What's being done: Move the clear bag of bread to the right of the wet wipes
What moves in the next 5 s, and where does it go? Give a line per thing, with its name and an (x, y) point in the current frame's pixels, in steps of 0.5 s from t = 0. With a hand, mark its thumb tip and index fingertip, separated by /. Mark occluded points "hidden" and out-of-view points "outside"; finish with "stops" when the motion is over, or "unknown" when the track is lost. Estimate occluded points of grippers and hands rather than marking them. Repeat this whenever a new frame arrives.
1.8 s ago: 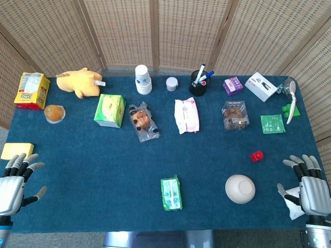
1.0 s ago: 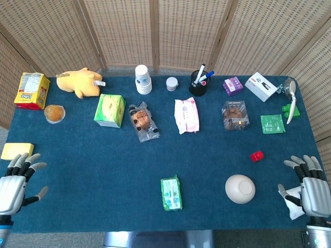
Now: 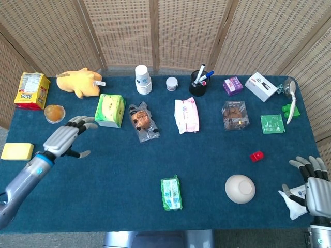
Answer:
clear bag of bread: (143, 122) (143, 122) (143, 122) (144, 122) (141, 132) (139, 146) (140, 154) (140, 154) (140, 154) (150, 159) (155, 159)
left robot hand: (90, 151)/(97, 126) (113, 137)/(123, 109) (134, 131)/(145, 105) (140, 136)/(150, 113) (137, 146)/(150, 126) (134, 159)/(149, 140) (134, 156)/(148, 136) (121, 147)/(135, 125) (123, 148)/(138, 127) (144, 150)/(156, 128) (138, 156)/(151, 133)
right robot hand: (283, 185)/(290, 162) (289, 186)/(295, 163) (297, 188)/(306, 165) (300, 189)/(309, 167) (301, 190)/(310, 167) (301, 190)/(310, 168) (301, 192)/(310, 169) (299, 191)/(308, 168) (301, 192)/(310, 169) (305, 194)/(316, 171) (303, 193)/(313, 171)

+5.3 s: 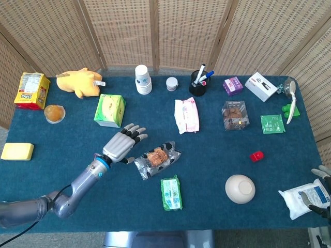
clear bag of bread: (158, 159) (162, 158) (180, 157) (187, 157) (187, 157) (187, 157) (187, 157) (187, 157) (190, 158) (198, 160) (207, 166)
left robot hand: (134, 159)/(147, 135) (146, 159)/(159, 137) (166, 154)/(178, 131) (153, 155)/(165, 130) (95, 161)/(103, 133) (55, 176)/(58, 147) (52, 179)/(53, 150) (52, 179)/(53, 150) (52, 180)/(53, 150) (54, 179)/(54, 149) (57, 178)/(58, 148)
right robot hand: (302, 193)/(311, 170) (307, 195)/(318, 174) (310, 197)/(320, 175) (301, 192)/(310, 169) (273, 179)/(275, 154) (234, 171)/(227, 146) (196, 169)/(186, 148) (176, 167)/(170, 150) (177, 165)/(173, 151) (187, 164)/(187, 153) (197, 170)/(196, 158)

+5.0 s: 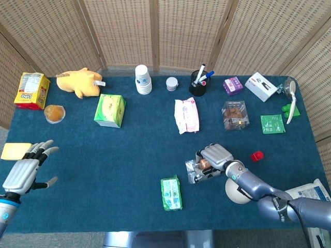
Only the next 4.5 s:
clear bag of bread: (207, 166) (206, 171) (206, 172) (206, 176) (204, 184) (204, 190) stops
left robot hand: (57, 178)/(58, 148) (57, 178)/(58, 148) (56, 179)/(58, 150) (58, 179)/(60, 149) (58, 180)/(60, 150) (57, 181)/(59, 150) (55, 181)/(55, 150) (49, 181)/(49, 151) (45, 186)/(43, 156) (46, 190)/(45, 161)
right robot hand: (197, 170)/(196, 158) (195, 175)/(193, 161) (204, 167)/(205, 154) (205, 176)/(206, 162) (204, 184)/(204, 169) (202, 188)/(202, 173) (205, 178)/(206, 162) (230, 160)/(232, 140) (268, 161)/(274, 139) (281, 170)/(290, 147)

